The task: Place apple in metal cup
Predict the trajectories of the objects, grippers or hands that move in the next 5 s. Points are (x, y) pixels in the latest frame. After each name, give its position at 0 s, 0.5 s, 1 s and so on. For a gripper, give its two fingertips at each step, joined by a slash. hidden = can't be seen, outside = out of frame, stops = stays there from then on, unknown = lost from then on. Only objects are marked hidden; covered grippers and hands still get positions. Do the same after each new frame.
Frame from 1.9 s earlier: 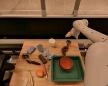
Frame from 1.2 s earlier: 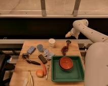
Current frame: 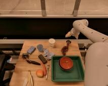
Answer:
robot's right gripper: (67, 36)/(77, 38) (65, 36)/(75, 37) (56, 41)/(66, 39) (54, 50)/(63, 45) (54, 50)/(63, 46) (50, 57)/(59, 50) (45, 65)/(53, 57) (42, 68)/(49, 58) (40, 69)/(48, 59) (37, 71)/(44, 62) (35, 76)/(42, 66)

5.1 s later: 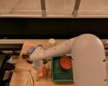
red-orange apple: (40, 73) (40, 73) (41, 73) (47, 65) (54, 57) (62, 49) (64, 48) (62, 46) (62, 40) (66, 38) (67, 39)
robot's right gripper: (35, 76)/(42, 66) (36, 78)/(43, 68) (39, 76)/(43, 71) (44, 69)/(44, 69) (52, 60)/(52, 60) (62, 50)/(62, 49) (63, 49)/(64, 49) (62, 47)/(63, 47) (62, 41)/(63, 41) (66, 39)/(67, 38) (67, 40)/(68, 40)

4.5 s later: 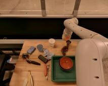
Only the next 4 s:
red-orange apple: (66, 38) (67, 39) (68, 39) (70, 38) (71, 37) (71, 39) (70, 41) (69, 41) (69, 41)
robot's right gripper: (66, 39)/(67, 38) (67, 40)/(68, 40) (67, 40)/(68, 40) (69, 38)/(70, 38) (71, 37)/(72, 37) (70, 40)/(71, 40) (68, 41)/(72, 42) (66, 41)/(73, 42) (66, 40)/(73, 41)

